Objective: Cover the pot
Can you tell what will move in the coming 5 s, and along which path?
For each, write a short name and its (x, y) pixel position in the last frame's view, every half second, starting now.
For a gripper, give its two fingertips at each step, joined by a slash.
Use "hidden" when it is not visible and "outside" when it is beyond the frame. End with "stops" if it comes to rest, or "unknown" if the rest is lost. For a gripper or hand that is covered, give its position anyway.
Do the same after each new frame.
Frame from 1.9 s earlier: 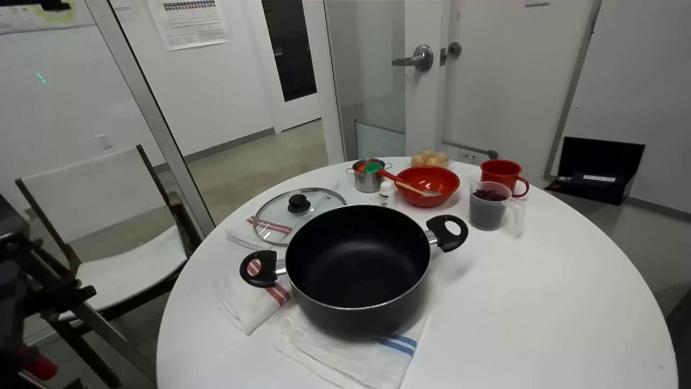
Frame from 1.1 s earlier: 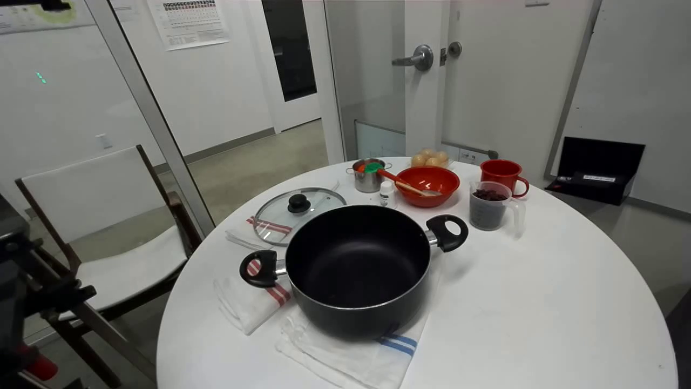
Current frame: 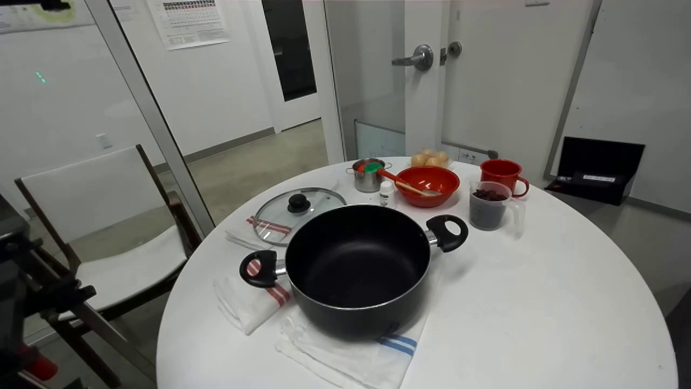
glass lid with black knob: (301, 217) (301, 217) (301, 217) (301, 217) (302, 217) (302, 217) (302, 217) (307, 216) (311, 215) (317, 205) (320, 181)
gripper: outside (302, 48)/(259, 56) (318, 110)/(277, 118) (320, 156)/(282, 161) (321, 183)/(286, 189) (319, 193)/(287, 200) (322, 196)/(290, 203) (319, 200)/(294, 205) (318, 201)/(300, 205) (323, 192)/(306, 196) (325, 166)/(307, 170)

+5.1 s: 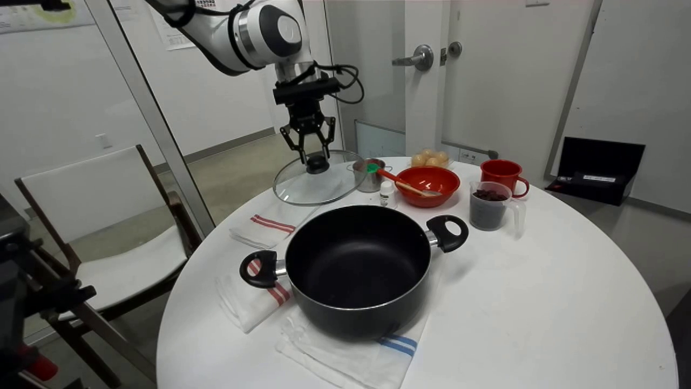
glass lid with black knob: (321, 177) (324, 158) (330, 164) (336, 172) (340, 183) (340, 200) (342, 212) (344, 224) (344, 235) (345, 244) (348, 244)
gripper: (325, 163)/(308, 167) (328, 142)/(309, 145) (338, 139)/(319, 139) (344, 151)/(328, 146) (342, 172)/(329, 164) (341, 187)/(331, 175) (340, 196)/(332, 183) (341, 210)/(335, 195) (341, 220)/(337, 203) (341, 228)/(339, 211) (345, 229)/(342, 211)

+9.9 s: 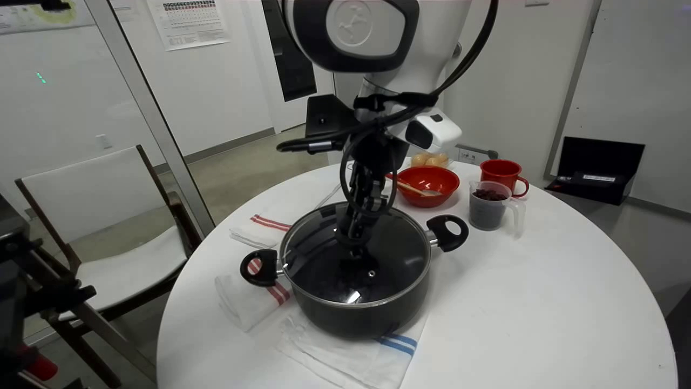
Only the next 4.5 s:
gripper: (353, 239)/(350, 220) (354, 238)/(352, 220) (354, 238)/(352, 220) (356, 238)/(353, 219) (358, 237)/(355, 218) (362, 235)/(358, 217) (367, 232)/(362, 205) (374, 222)/(366, 190) (373, 211)/(364, 180) (357, 179)/(347, 152)

